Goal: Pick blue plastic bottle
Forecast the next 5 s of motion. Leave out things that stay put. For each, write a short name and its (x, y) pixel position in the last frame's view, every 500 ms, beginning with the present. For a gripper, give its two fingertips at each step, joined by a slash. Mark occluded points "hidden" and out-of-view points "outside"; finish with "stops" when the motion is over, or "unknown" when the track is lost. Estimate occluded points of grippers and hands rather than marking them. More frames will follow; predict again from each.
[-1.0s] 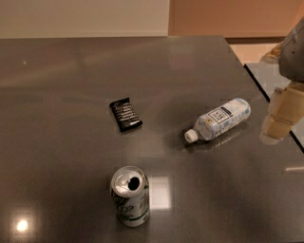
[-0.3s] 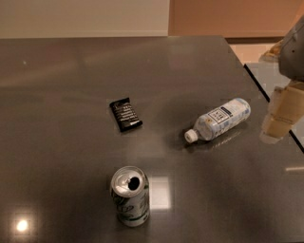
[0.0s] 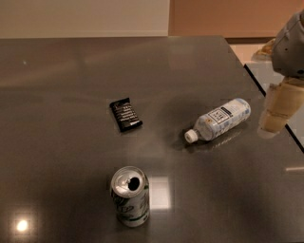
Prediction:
blue plastic bottle: (220, 120) (220, 120) (220, 120) (220, 120) (220, 120) (220, 120) (220, 120) (220, 122) (219, 128) (221, 118) (221, 104)
robot gripper: (253, 58)/(265, 136) (238, 62)/(259, 131) (228, 70)/(256, 133) (221, 78)/(253, 137) (216, 84)/(251, 141) (211, 90)/(249, 144) (208, 98)/(245, 147) (208, 106)/(239, 146) (210, 115)/(229, 139) (210, 106)/(230, 130) (211, 91)/(232, 117)

